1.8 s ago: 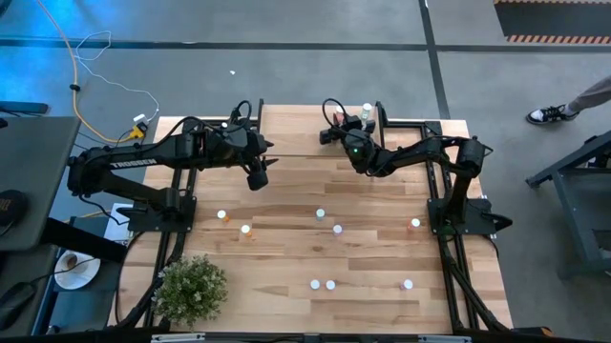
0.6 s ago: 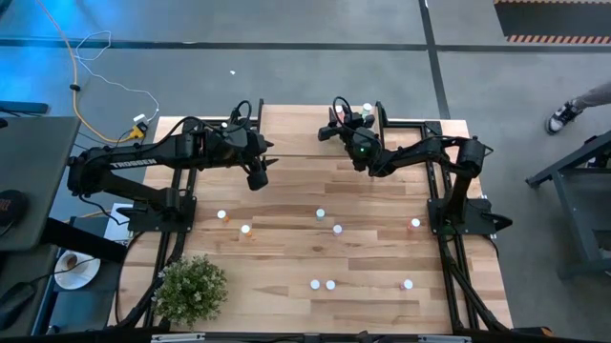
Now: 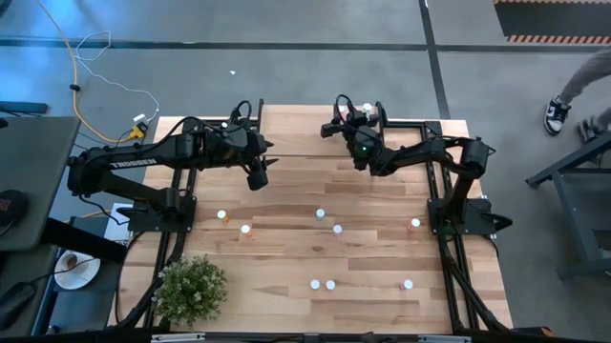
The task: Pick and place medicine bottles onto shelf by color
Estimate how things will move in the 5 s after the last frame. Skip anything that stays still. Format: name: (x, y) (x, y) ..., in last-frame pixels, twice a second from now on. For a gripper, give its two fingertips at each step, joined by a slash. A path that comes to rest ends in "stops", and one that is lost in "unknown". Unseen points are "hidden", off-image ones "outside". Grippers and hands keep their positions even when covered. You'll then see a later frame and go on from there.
robot's left gripper: (273, 146)/(277, 159) (271, 146)/(275, 159) (261, 153)/(265, 166) (261, 182)/(262, 194) (256, 202)/(256, 214) (247, 214)/(246, 227) (247, 216)/(247, 229) (246, 222)/(246, 235) stops
robot's right gripper: (335, 105)/(346, 103) (338, 104)/(350, 100) (343, 117)/(355, 111) (342, 143)/(352, 134) (344, 152)/(353, 142) stops

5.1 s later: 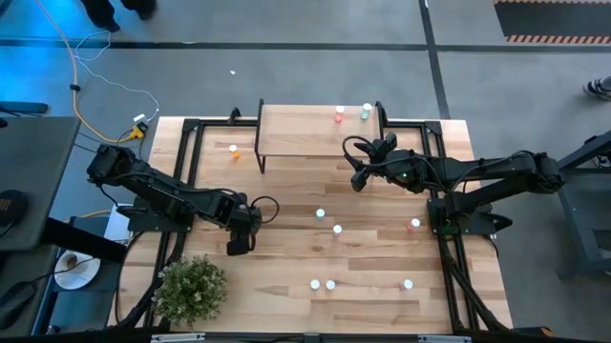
orange bottle with white cap: hidden hidden hidden (273, 133) (272, 96) (277, 101) (274, 110) hidden hidden hidden hidden
robot's left gripper: (247, 227)/(247, 233) (255, 222)/(255, 228) (268, 189)/(267, 196) (272, 123)/(273, 130) (272, 91)/(274, 98) (275, 102)/(276, 108) (272, 109)/(273, 115) (271, 113)/(273, 119) stops

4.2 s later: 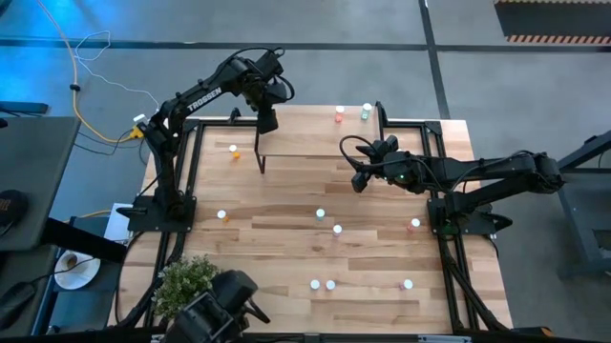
robot's left gripper: (271, 115)/(272, 121) (271, 115)/(272, 120) (271, 114)/(273, 120) (271, 112)/(273, 120) (270, 106)/(273, 118) (274, 103)/(277, 116) (276, 104)/(279, 117) (289, 139)/(289, 152) (285, 163)/(284, 177) (281, 176)/(280, 191) (278, 181)/(277, 196)
robot's right gripper: (347, 157)/(355, 148) (347, 157)/(355, 148) (347, 157)/(355, 148) (347, 157)/(355, 148) (347, 157)/(355, 148) (347, 157)/(355, 148) (344, 164)/(352, 154) (346, 184)/(353, 174) (348, 204)/(354, 195) (346, 220)/(353, 211) (341, 236)/(347, 227)

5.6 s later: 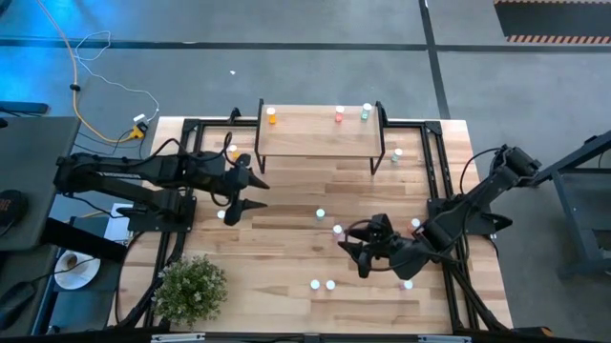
robot's right gripper: (339, 242)/(345, 232) (334, 250)/(341, 239) (337, 250)/(346, 242) (334, 250)/(344, 242) (335, 245)/(345, 239) (335, 239)/(345, 233) (333, 232)/(344, 228) stops

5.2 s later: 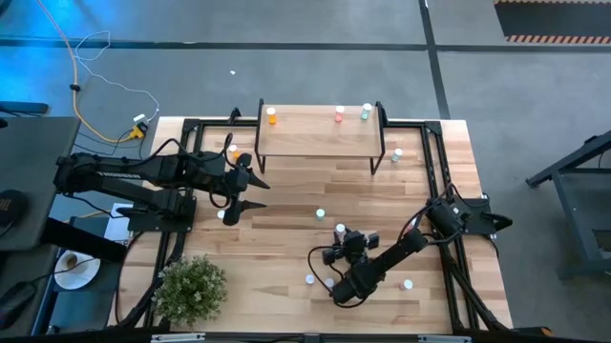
purple bottle with white cap: (340, 231) (340, 229) (341, 228) (343, 228) (343, 222) (343, 212) (331, 179) (313, 142) (306, 118) (303, 114) (301, 116)
robot's left gripper: (270, 189)/(267, 206) (270, 189)/(267, 206) (270, 189)/(267, 206) (270, 189)/(267, 206) (270, 189)/(267, 206) (269, 182)/(268, 198) (259, 177)/(258, 194) stops
robot's right gripper: (335, 231)/(345, 228) (336, 227)/(347, 224) (337, 225)/(347, 223) (339, 225)/(344, 223) (340, 224)/(345, 222) (340, 209)/(345, 206) (330, 178)/(334, 174) (306, 136)/(310, 131) (300, 117)/(304, 113) stops

